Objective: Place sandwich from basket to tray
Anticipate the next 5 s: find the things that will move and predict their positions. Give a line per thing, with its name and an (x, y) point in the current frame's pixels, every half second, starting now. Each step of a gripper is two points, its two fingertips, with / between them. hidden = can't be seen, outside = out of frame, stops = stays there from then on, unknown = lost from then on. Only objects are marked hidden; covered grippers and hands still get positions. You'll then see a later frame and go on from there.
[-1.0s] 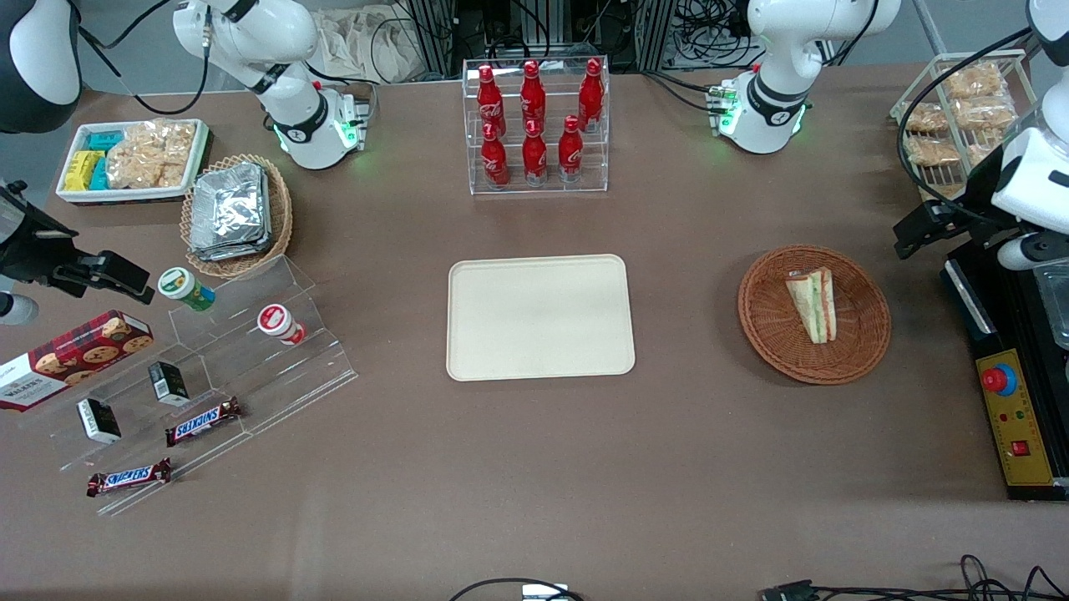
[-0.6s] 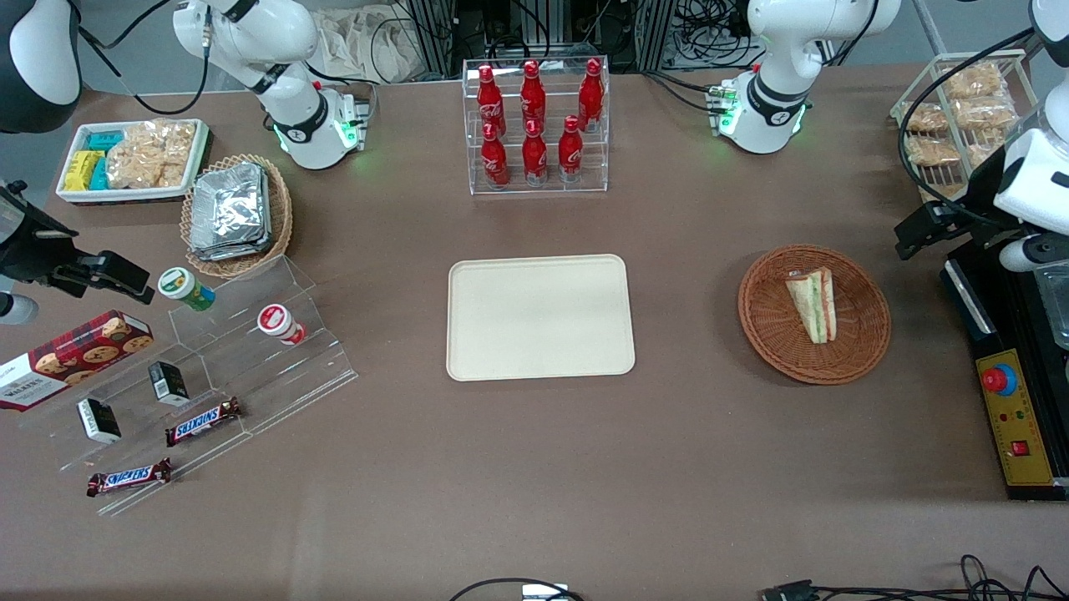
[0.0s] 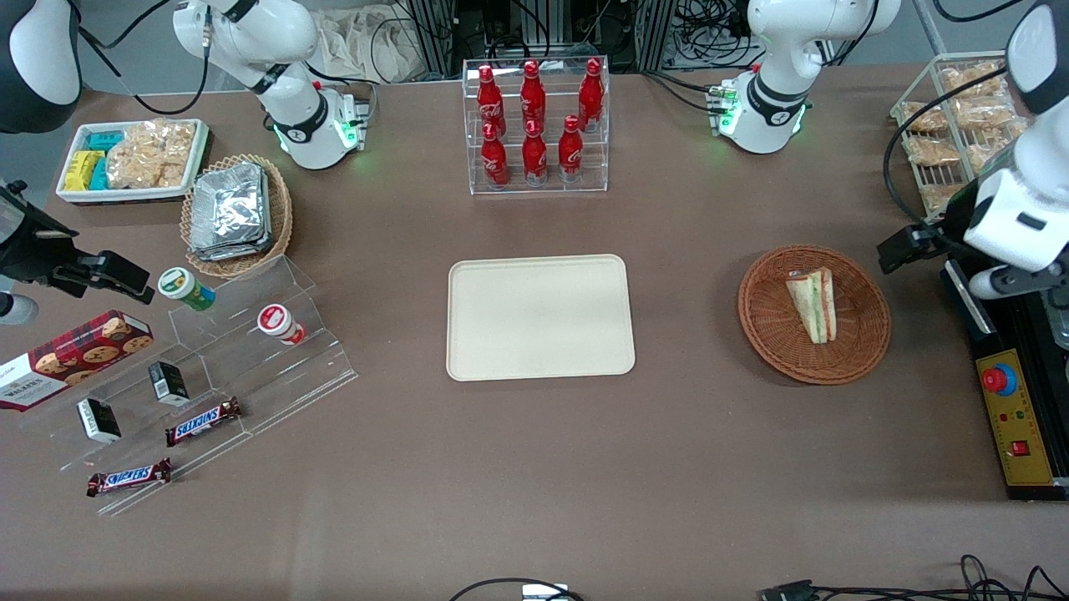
wrapped triangular sandwich: (813, 304) (813, 304) (813, 304) (813, 304) (813, 304) (814, 304) (815, 305) (878, 288) (937, 274) (813, 275) (681, 269)
right gripper: (880, 252)/(887, 272) (842, 281)/(856, 294) (811, 299)/(832, 304) (795, 298)/(825, 302) (791, 297)/(823, 300) (796, 296)/(824, 300) (802, 294)/(827, 297) (864, 269)/(891, 274) (920, 251)/(952, 256) (793, 256)/(825, 258) (663, 261)/(695, 261)

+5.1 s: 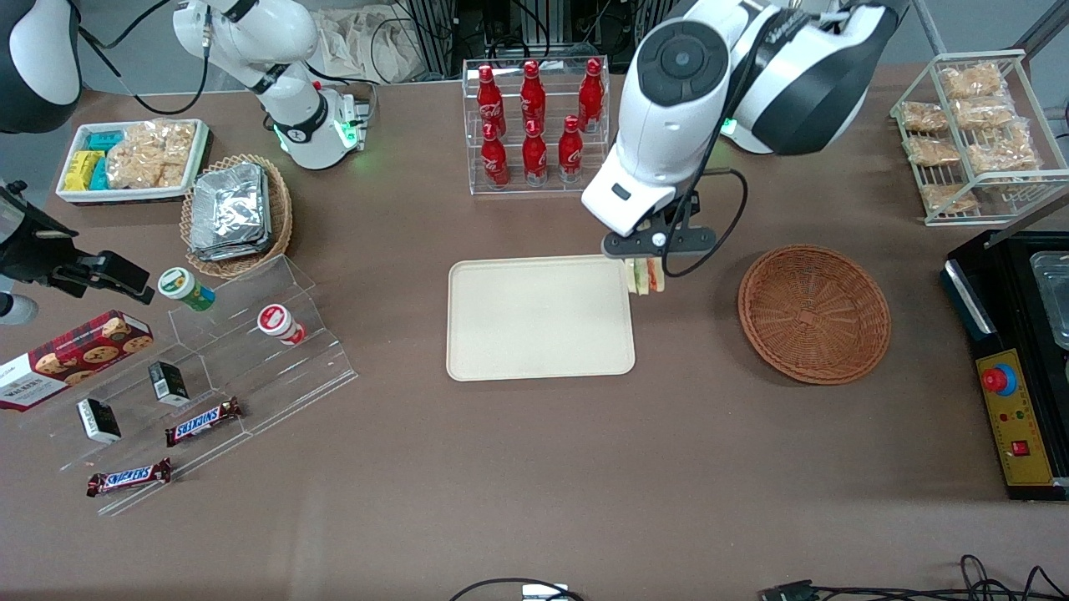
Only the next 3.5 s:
wrapped triangular sandwich: (645, 267) (621, 295) (604, 318) stops
right gripper: (628, 262)/(660, 262) (606, 295)/(634, 295) (591, 322)/(615, 322) (592, 329)/(620, 329) (591, 328)/(627, 330) (629, 327)/(668, 330) (763, 330)/(793, 339) (879, 317)/(890, 334)

